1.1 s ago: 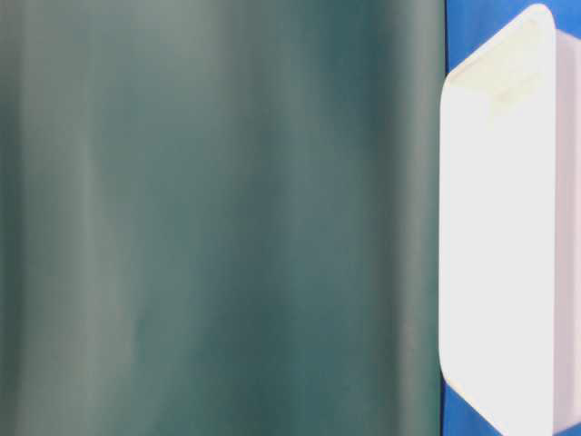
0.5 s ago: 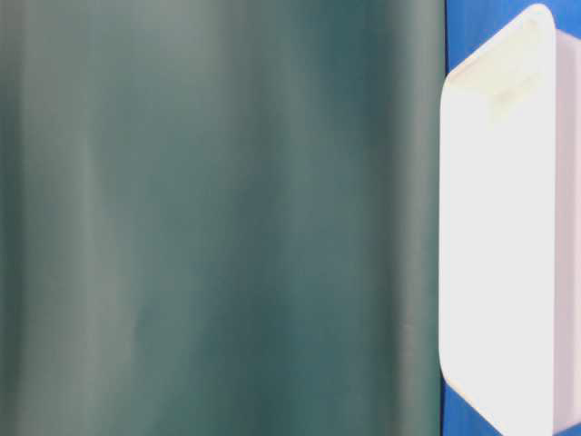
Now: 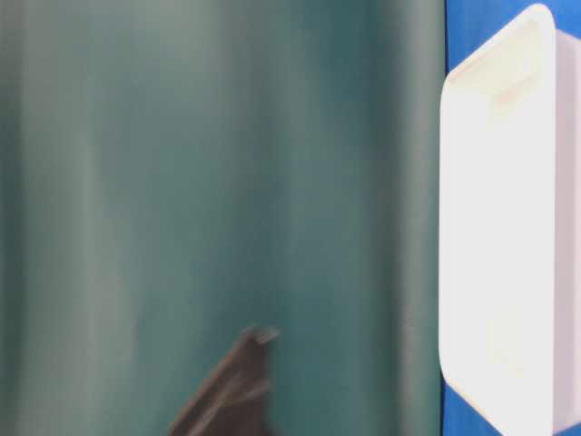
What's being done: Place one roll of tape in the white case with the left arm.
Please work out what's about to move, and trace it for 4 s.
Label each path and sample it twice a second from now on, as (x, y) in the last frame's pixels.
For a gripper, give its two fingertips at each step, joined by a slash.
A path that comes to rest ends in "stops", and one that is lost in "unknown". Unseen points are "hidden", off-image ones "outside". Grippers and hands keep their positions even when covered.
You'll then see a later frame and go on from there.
black robot gripper: (274, 335)/(253, 331) (540, 245)/(488, 230) outside outside outside outside (520, 252)/(494, 250) (439, 293)/(415, 289) (375, 326)/(353, 321)

